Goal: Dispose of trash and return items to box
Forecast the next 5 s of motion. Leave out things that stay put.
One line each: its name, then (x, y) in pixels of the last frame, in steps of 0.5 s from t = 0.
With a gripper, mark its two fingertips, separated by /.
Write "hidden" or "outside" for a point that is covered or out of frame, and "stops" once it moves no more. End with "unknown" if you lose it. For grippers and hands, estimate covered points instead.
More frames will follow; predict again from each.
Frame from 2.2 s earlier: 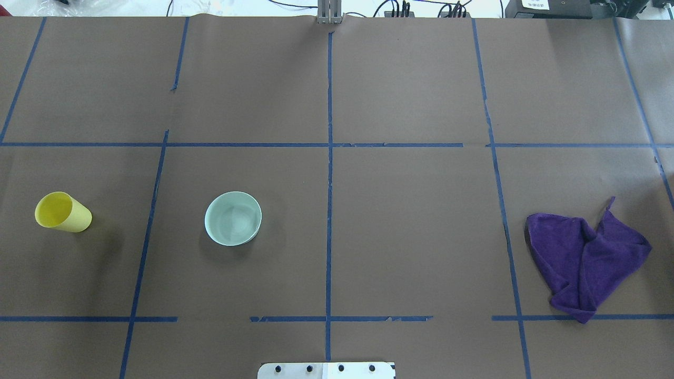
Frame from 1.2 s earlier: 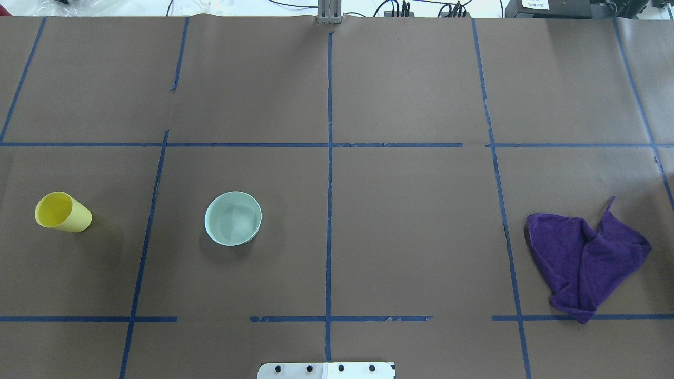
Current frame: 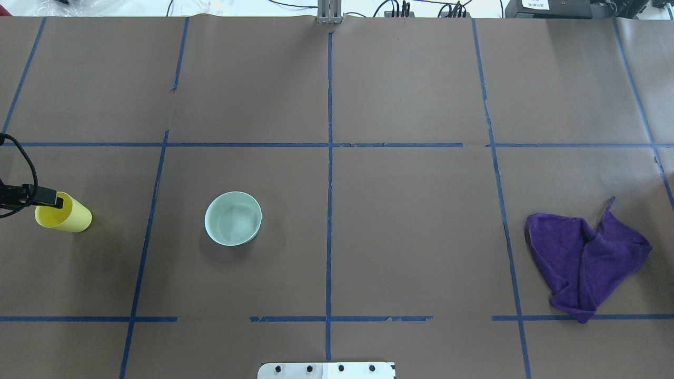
yellow cup: (63, 213) (63, 213) (62, 205) (60, 196) (46, 152) (26, 94) (18, 75) (16, 76) (9, 77) (2, 77) hidden
purple cloth: (586, 257) (586, 257) (586, 257) (586, 257) (586, 257) (586, 257) (586, 257) (586, 257) (585, 257) (583, 258) (576, 246)
robot's left gripper: (23, 205)/(61, 204) (31, 211)/(65, 210) (50, 214)/(60, 213) (53, 203)/(55, 203) (38, 164)/(39, 164) (5, 93)/(7, 93) outside outside outside outside outside
robot's right gripper: outside outside outside outside (620, 147)/(659, 150) (596, 191)/(632, 194) (580, 221)/(617, 220) (576, 232)/(612, 230) (586, 235)/(599, 234) (594, 235)/(595, 235) (607, 222)/(608, 222)

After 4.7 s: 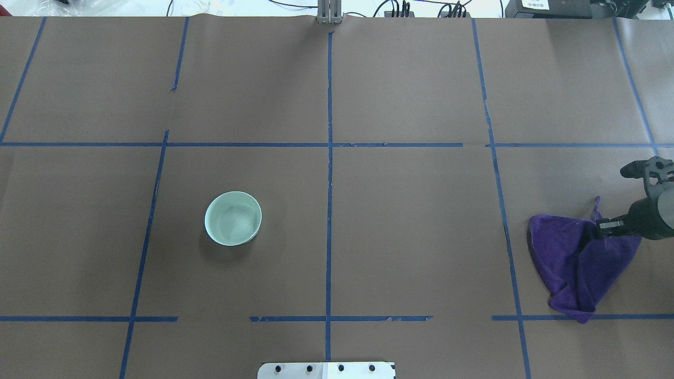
purple cloth: (580, 259) (579, 237) (599, 201) (627, 184) (652, 167) (660, 158) (665, 153) hidden hidden hidden hidden
robot's left gripper: outside outside outside outside outside outside outside outside outside outside outside/(24, 111)
robot's right gripper: (596, 233)/(597, 233) (615, 214)/(616, 214) (646, 186)/(647, 186) outside outside outside outside outside outside outside outside

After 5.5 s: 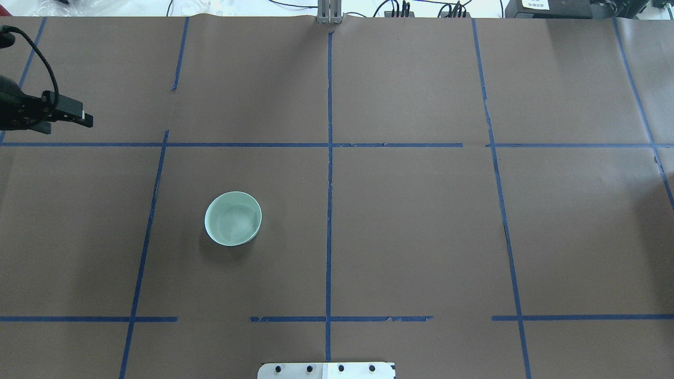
pale green bowl: (233, 219) (233, 219) (233, 219) (233, 219) (233, 219) (233, 217) (205, 184) (163, 154) (102, 137) (28, 120) hidden
robot's left gripper: (54, 129)/(93, 124) (112, 167)/(149, 158) (164, 205)/(201, 196) (191, 220)/(226, 213) (204, 225)/(222, 221) (212, 222)/(213, 222) (192, 192)/(193, 192) (143, 159)/(144, 159) (80, 140)/(82, 140) (6, 117)/(7, 117) outside

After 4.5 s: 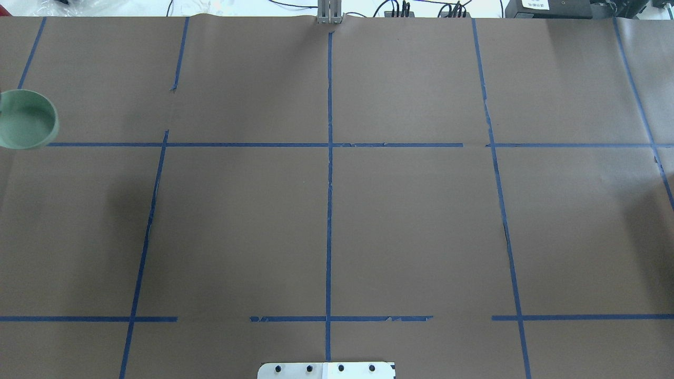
robot's left gripper: (0, 116)/(1, 116) outside outside outside outside outside outside outside outside outside outside

